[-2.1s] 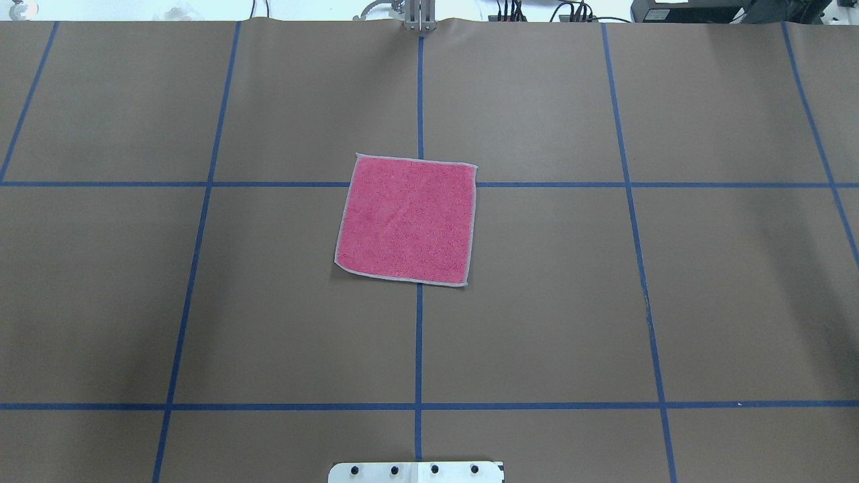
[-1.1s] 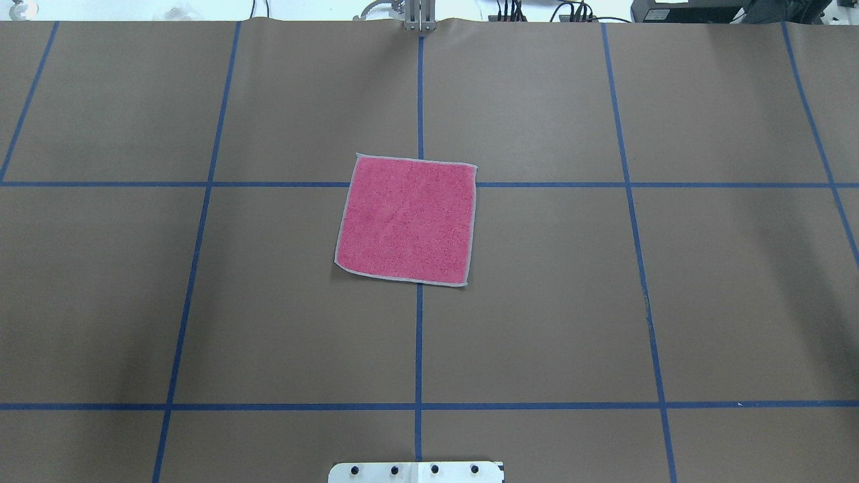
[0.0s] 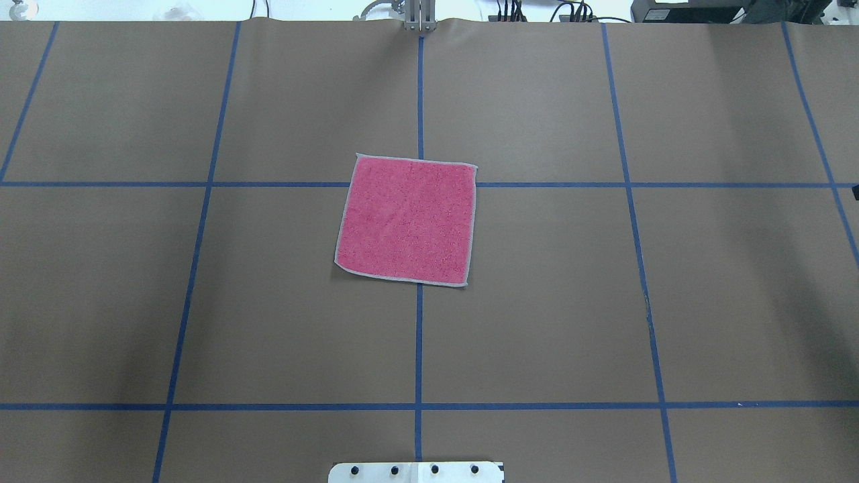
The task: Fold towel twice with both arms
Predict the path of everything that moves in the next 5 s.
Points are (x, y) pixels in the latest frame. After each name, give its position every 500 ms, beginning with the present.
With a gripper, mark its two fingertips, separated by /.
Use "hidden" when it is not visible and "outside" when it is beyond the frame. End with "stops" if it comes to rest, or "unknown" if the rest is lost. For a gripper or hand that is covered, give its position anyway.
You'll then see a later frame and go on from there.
robot's right gripper: (857, 196)/outside (777, 206)/(824, 209) (700, 207)/(746, 214) (571, 220)/(618, 237) (476, 261)/(521, 280) (443, 266)/(483, 285) (442, 266)/(476, 283) (447, 269)/(475, 284) (448, 272)/(475, 286) (449, 275)/(471, 286) (455, 280)/(464, 284)

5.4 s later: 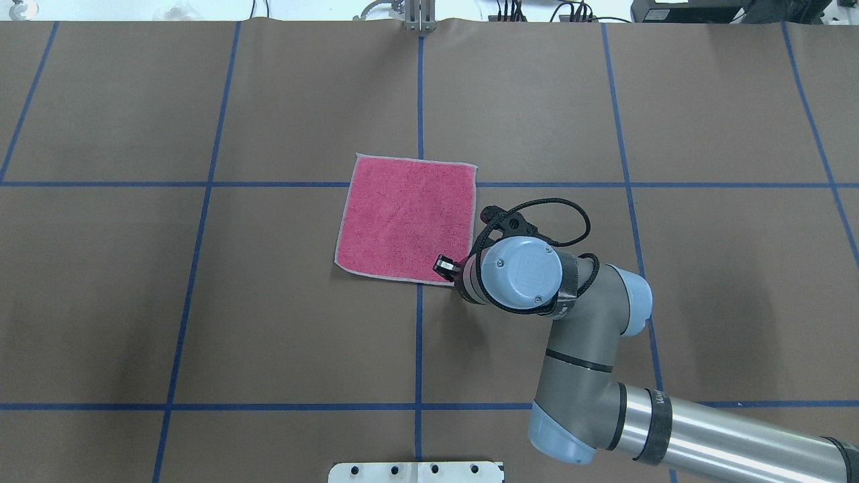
pink and grey towel: (408, 219) (415, 224) (421, 229) (427, 233) stops
robot's left gripper: outside outside outside/(47, 162) (146, 193)/(191, 169) (256, 235)/(297, 207) (310, 268)/(347, 238) (338, 292)/(370, 264) (345, 298)/(379, 268) (360, 293)/(382, 273) (358, 295)/(378, 278) (359, 295)/(374, 282)
robot's right gripper: (459, 282)/(461, 283) (470, 282)/(470, 283) (481, 283)/(481, 284) (490, 286)/(490, 286) stops

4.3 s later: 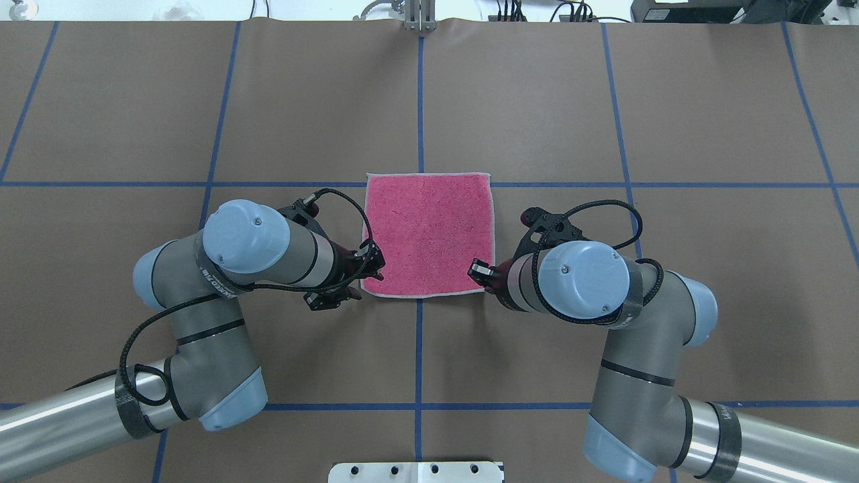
pink and grey towel: (428, 233) (428, 233) (428, 233) (428, 234) (428, 235) (428, 246) (428, 252) (428, 261) (428, 268) (428, 260) (427, 247)
robot's left gripper: (359, 294)/(379, 276) (359, 295)/(375, 281) (361, 294)/(373, 283) (365, 291)/(370, 286) (368, 291)/(368, 291) (373, 300)/(373, 300) (363, 308)/(363, 308) (360, 311)/(360, 311) (363, 312)/(363, 312) (361, 278)/(361, 278) (363, 243)/(363, 243)
robot's right gripper: (490, 287)/(490, 287) (490, 287)/(490, 287) (490, 287)/(490, 287) (490, 287)/(490, 287) (489, 287)/(490, 287) (490, 289)/(491, 289) (494, 299)/(494, 300) (491, 311)/(491, 312) (487, 318)/(488, 318) (494, 282)/(494, 282) (489, 257)/(489, 258)

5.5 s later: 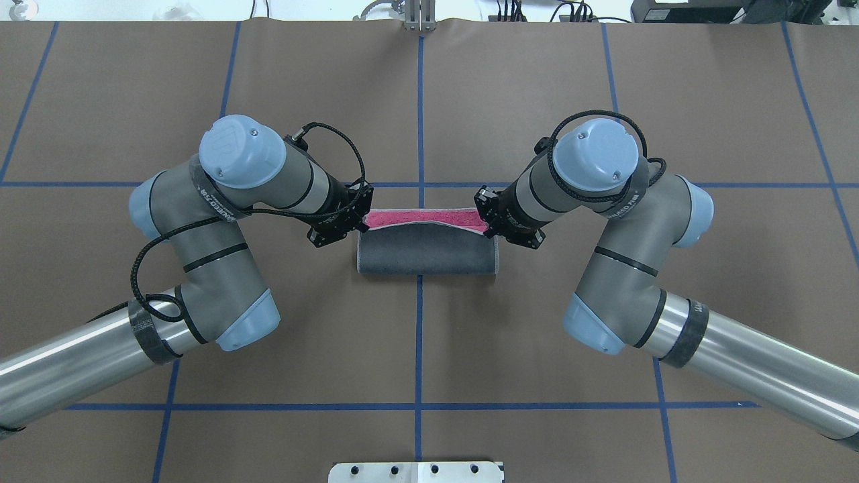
robot's left gripper: (364, 228)/(364, 228) (361, 225)/(361, 225) (360, 217)/(360, 217) (367, 209)/(367, 209) (365, 209)/(365, 209) (363, 210)/(363, 210) (363, 210)/(363, 210) (357, 216)/(369, 203) (345, 224)/(375, 192) (351, 242)/(373, 215) (358, 260)/(377, 237)
robot's right gripper: (488, 233)/(489, 234) (483, 221)/(483, 222) (483, 220)/(484, 221) (484, 220)/(484, 221) (485, 219)/(486, 219) (485, 217)/(485, 218) (483, 216)/(486, 218) (471, 203)/(500, 226) (468, 195)/(506, 227) (478, 187)/(516, 219) (483, 185)/(520, 217)

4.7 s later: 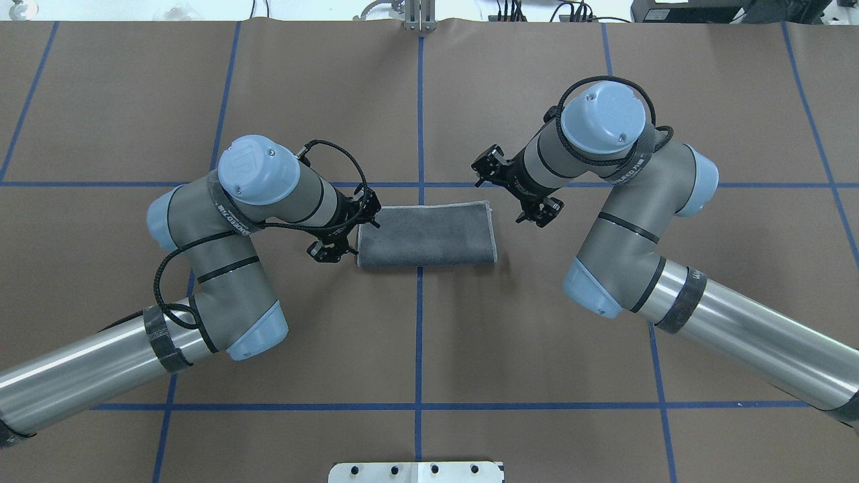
pink and grey towel: (427, 236) (427, 236) (427, 236) (427, 236) (427, 236) (427, 236) (427, 236) (428, 234) (418, 227) (412, 215) (408, 201)
robot's left gripper: (354, 250)/(375, 225) (360, 263)/(379, 239) (362, 275)/(380, 253) (364, 277)/(379, 260) (364, 277)/(377, 262) (365, 274)/(374, 264) (371, 268)/(371, 268) (369, 255)/(369, 255) (356, 227)/(356, 227) (357, 192)/(357, 192) (359, 164)/(359, 164)

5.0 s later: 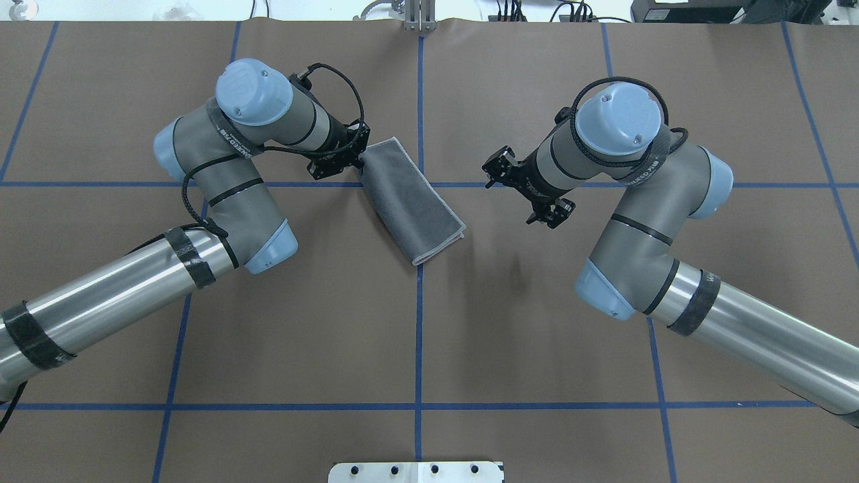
robot's left gripper: (359, 165)/(359, 165) (358, 155)/(376, 141) (342, 165)/(374, 138) (360, 211)/(382, 186) (386, 252)/(401, 234) (394, 268)/(409, 252) (397, 267)/(411, 251) (397, 266)/(410, 251) (398, 262)/(411, 247) (402, 257)/(410, 248) (415, 250)/(415, 249)
robot's right gripper: (491, 186)/(528, 219) (490, 186)/(528, 218) (491, 185)/(529, 217) (509, 166)/(547, 199) (523, 157)/(561, 190) (525, 158)/(563, 191) stops

